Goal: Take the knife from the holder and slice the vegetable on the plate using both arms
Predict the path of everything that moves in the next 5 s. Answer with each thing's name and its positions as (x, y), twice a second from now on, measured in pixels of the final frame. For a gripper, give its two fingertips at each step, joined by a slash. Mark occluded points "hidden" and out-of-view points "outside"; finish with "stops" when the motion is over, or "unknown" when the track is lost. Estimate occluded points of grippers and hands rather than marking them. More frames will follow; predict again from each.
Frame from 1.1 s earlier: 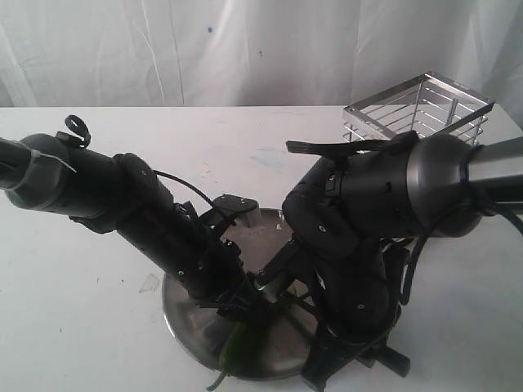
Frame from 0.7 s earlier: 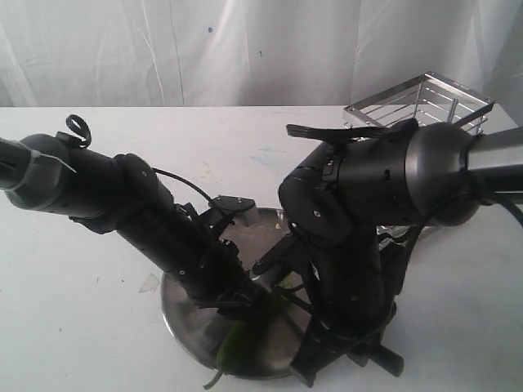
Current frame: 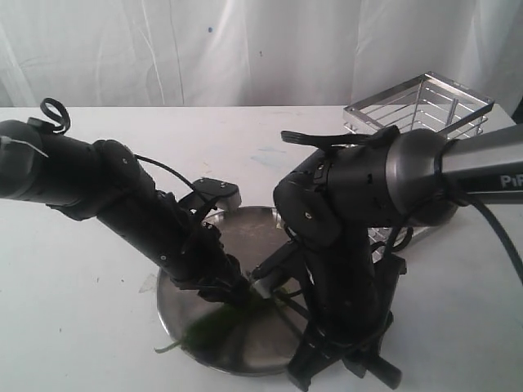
black knife: (325, 330) (323, 330) (300, 290) (275, 274) (261, 270) stops
green cucumber: (223, 319) (218, 304) stops
cucumber end piece: (282, 293) (282, 295) (280, 294) (310, 276) (333, 263) stops
robot's left gripper: (229, 291)/(253, 300) (224, 269)/(249, 274) (211, 238)/(236, 243) (130, 188)/(155, 185) (115, 194)/(140, 190) (37, 150)/(40, 150) (7, 138)/(9, 138) (5, 136)/(8, 136) (6, 138)/(8, 138) outside outside
robot's right gripper: (352, 381)/(362, 368) outside/(371, 378) (338, 326)/(347, 313) (283, 302)/(294, 293) (252, 280)/(281, 269) (267, 190)/(267, 190) (351, 151)/(351, 151) (467, 297)/(467, 297) (490, 298)/(490, 298) (489, 299)/(489, 299) outside

